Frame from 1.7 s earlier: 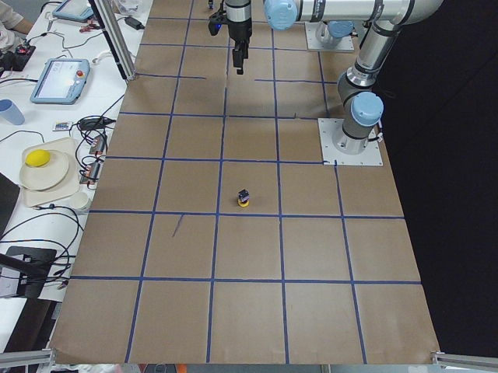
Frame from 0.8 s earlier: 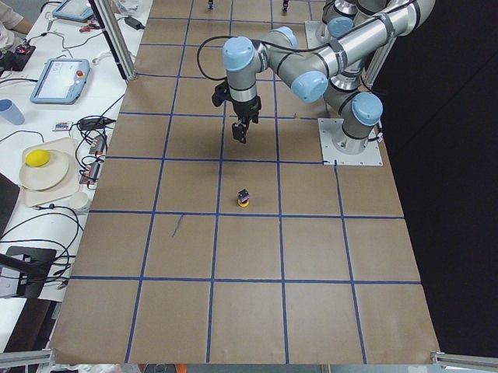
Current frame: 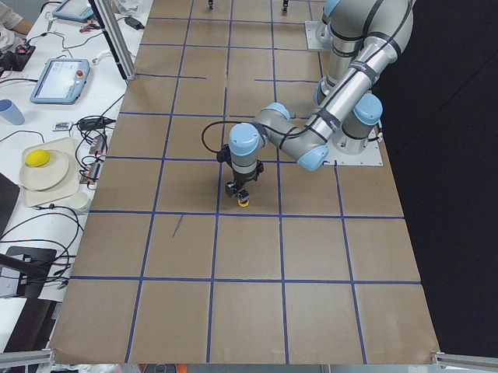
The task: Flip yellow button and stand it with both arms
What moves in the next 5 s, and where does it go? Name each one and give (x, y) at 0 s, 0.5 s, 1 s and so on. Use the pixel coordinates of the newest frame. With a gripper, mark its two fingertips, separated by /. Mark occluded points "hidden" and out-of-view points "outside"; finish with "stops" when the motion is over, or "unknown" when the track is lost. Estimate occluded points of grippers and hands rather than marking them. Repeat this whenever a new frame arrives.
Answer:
yellow push button with black body: (244, 198) (243, 198) (243, 199) (243, 199) (241, 163) (239, 137) hidden hidden hidden hidden hidden
robot's left gripper: (237, 196)/(255, 181) (235, 200)/(254, 187) (235, 201)/(253, 189) (238, 200)/(247, 194) (233, 177)/(241, 172) (236, 112)/(243, 105) (241, 40)/(244, 29) outside outside stops

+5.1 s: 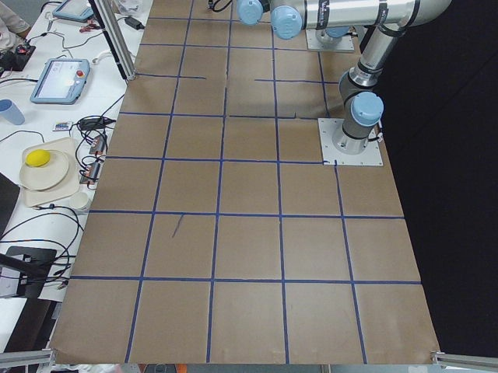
robot's left gripper: outside outside outside outside outside outside outside (242, 18)/outside (241, 47)/(245, 25) (241, 70)/(244, 53) (234, 71)/(236, 56)
robot's right gripper: outside outside outside outside outside outside outside outside outside outside (244, 1)/outside

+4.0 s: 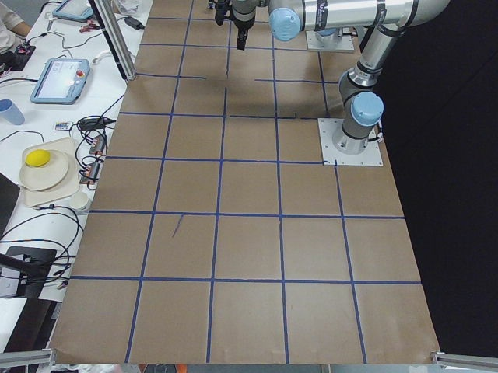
robot's left gripper: (241, 48)/(245, 27) (241, 71)/(244, 54) (233, 71)/(236, 56) (225, 71)/(227, 56) (225, 69)/(229, 54) stops
robot's right gripper: outside outside (244, 1)/outside outside (246, 0)/outside (246, 2)/outside (249, 3)/outside outside outside outside outside

